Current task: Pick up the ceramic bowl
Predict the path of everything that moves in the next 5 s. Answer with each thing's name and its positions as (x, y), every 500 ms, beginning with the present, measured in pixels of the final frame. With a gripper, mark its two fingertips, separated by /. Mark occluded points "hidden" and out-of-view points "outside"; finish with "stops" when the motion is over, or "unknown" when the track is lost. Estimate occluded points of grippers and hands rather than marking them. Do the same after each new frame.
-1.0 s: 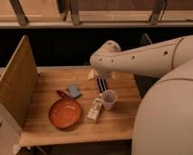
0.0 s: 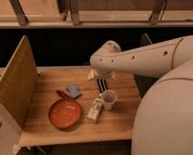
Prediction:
robot's right gripper: (91, 80)/(112, 78) (91, 80)/(112, 78) (91, 80)/(112, 78) (79, 86)/(99, 79) (70, 96)/(89, 85) (68, 97)/(86, 86) (68, 104)/(86, 95) (68, 107)/(85, 99) (67, 110)/(84, 102) (68, 112)/(81, 106) (72, 109)/(76, 107)

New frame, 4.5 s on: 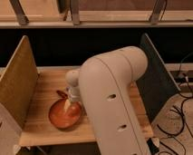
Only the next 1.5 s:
orange ceramic bowl: (65, 114) (64, 112) (62, 109) (62, 106)
robot's right gripper: (68, 112)/(81, 106) (72, 109)/(76, 107) (72, 101)/(73, 101) (73, 96)/(74, 95)

